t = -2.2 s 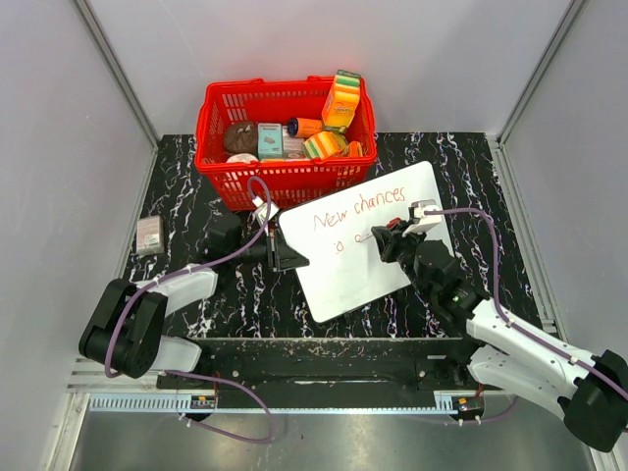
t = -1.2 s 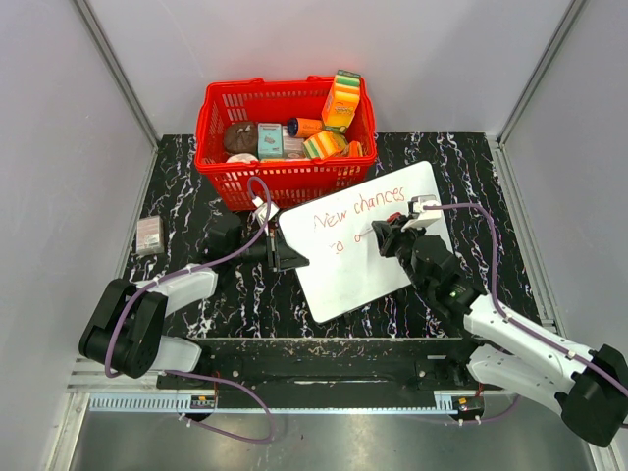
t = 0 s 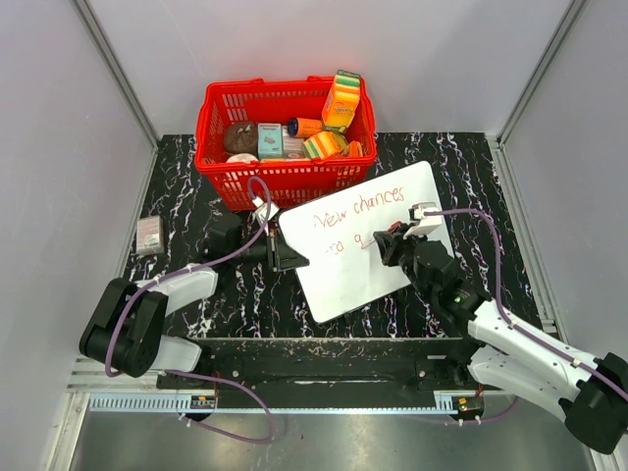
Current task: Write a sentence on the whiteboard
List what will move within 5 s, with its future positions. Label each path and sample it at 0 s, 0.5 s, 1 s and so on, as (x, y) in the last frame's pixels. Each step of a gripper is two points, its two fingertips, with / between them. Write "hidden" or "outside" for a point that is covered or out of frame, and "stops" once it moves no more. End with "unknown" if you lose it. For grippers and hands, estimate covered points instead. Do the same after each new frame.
marker with red cap: (382, 235) (379, 238) (387, 233) (384, 221) (386, 220) (386, 224) (386, 225) (385, 224) (385, 222) (388, 219) (390, 218)
robot's right gripper: (379, 233)/(379, 232) (376, 236)/(377, 236) (384, 229)/(385, 228) (381, 217)/(382, 217) (383, 217)/(384, 217) (383, 220)/(384, 220) (384, 226)/(384, 226) (382, 221)/(383, 221) (383, 219)/(384, 219) (386, 215)/(386, 215) (388, 213)/(389, 213)

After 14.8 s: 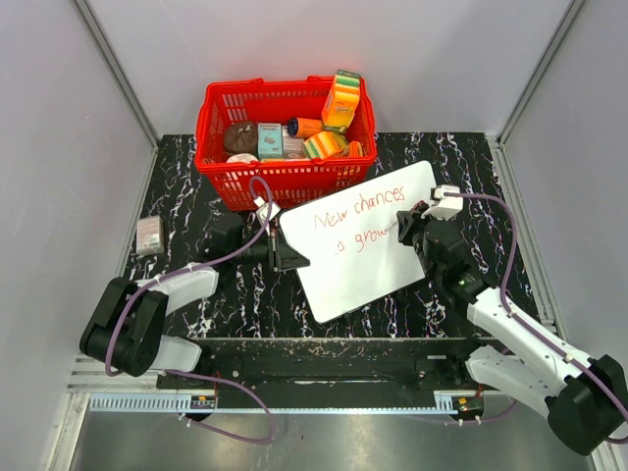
marker with red cap: (404, 216) (404, 214) (412, 210) (420, 210) (421, 212) (422, 213) (423, 214) (425, 215) (427, 218) (432, 222) (433, 222)
robot's left gripper: (309, 262)/(309, 262) (309, 262)/(309, 262) (309, 262)/(309, 262) (309, 262)/(309, 262) (309, 263)/(309, 263) (304, 267)/(304, 267) (288, 272)/(302, 279) (275, 265)/(292, 274) (349, 306)/(349, 306) (365, 326)/(365, 326) (355, 317)/(355, 317)
robot's right gripper: (403, 213)/(404, 213) (402, 210)/(403, 210) (405, 209)/(405, 209) (419, 203)/(419, 204) (418, 207)/(419, 207) (419, 208)/(420, 208) (419, 209)/(420, 209) (420, 211)/(421, 211) (421, 213)/(421, 213) (429, 217)/(429, 217) (430, 217)/(430, 217)

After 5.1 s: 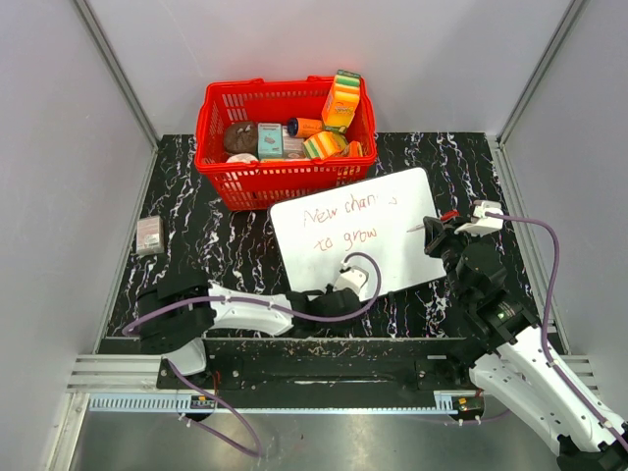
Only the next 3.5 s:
marker with red cap: (433, 222) (432, 223) (423, 233) (405, 269) (397, 300) (394, 315) (389, 310) (389, 310)
robot's left gripper: (346, 313)/(346, 313) (335, 307)/(335, 307) (330, 295)/(350, 304) (314, 271)/(337, 280) (315, 258)/(333, 265) (317, 256)/(334, 264) (317, 257)/(334, 265) (297, 250)/(322, 256)
robot's right gripper: (430, 218)/(430, 218) (429, 218)/(429, 218) (418, 229)/(419, 229) (398, 266)/(399, 266) (393, 298)/(393, 298) (392, 311)/(395, 315) (387, 302)/(405, 322) (389, 268)/(416, 279)

